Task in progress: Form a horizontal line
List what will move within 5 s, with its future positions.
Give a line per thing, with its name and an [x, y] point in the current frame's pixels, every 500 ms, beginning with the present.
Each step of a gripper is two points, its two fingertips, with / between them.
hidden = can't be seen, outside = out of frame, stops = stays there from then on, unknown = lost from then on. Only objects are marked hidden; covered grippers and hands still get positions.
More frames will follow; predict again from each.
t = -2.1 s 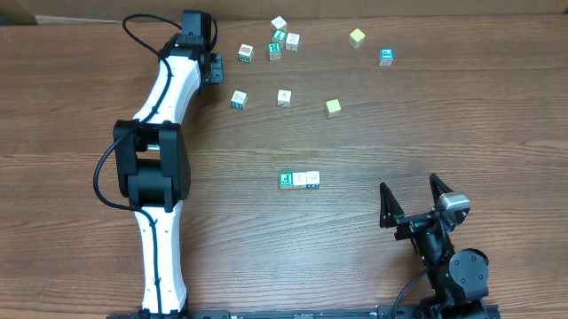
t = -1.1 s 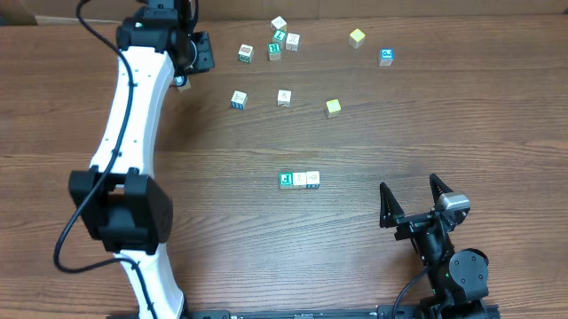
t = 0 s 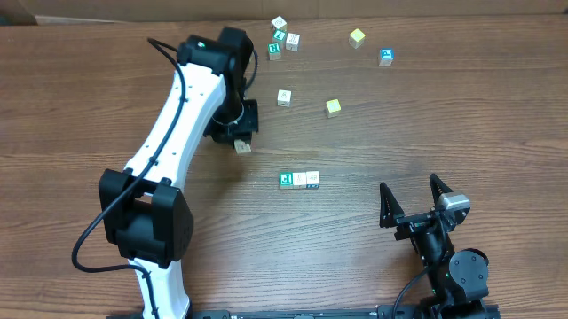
cream wooden letter block: [242, 145] [248, 168] [253, 179] [257, 181] stops
robot's left gripper: [236, 144]/[245, 143] [243, 166]/[250, 165] [248, 178]/[254, 177] [252, 180]/[259, 178] [254, 180]/[261, 179] [254, 181]/[262, 179] [248, 180]/[262, 178] [246, 179]/[262, 176] [242, 169]/[257, 166] [225, 173]/[237, 171] [232, 183]/[233, 183]

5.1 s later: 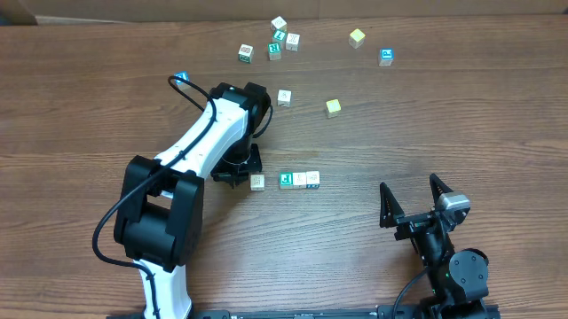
cream wooden letter block: [257, 183] [257, 183] [257, 183] [257, 183] [257, 183] [263, 183] [266, 182] [269, 181] stops
robot's left gripper: [233, 185]/[233, 185] [239, 186]/[239, 186] [242, 183]/[243, 183] [241, 183]/[241, 183] [242, 185]/[242, 185] [251, 186]/[251, 186] [254, 183]/[255, 183] [258, 181]/[259, 181] stops

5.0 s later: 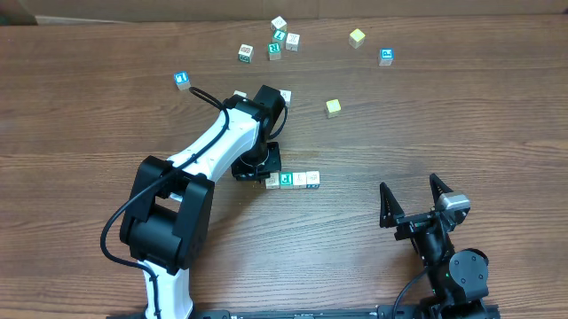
robot's left gripper: [261, 179]/[261, 179] [262, 177]/[262, 177] [262, 177]/[262, 177] [232, 168]/[232, 168] [220, 169]/[239, 161] [212, 172]/[248, 157] [212, 172]/[248, 157] [211, 170]/[248, 155] [173, 115]/[218, 99] [176, 125]/[220, 121] [176, 171]/[217, 168]

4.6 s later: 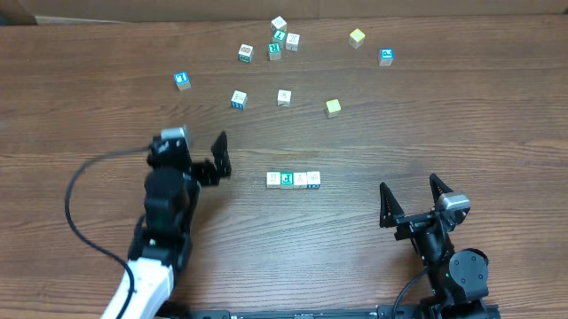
robot's left gripper: [177, 139]/[220, 135] [176, 174]/[217, 172] [170, 188]/[212, 183] [160, 190]/[204, 186] [146, 190]/[192, 184] stops

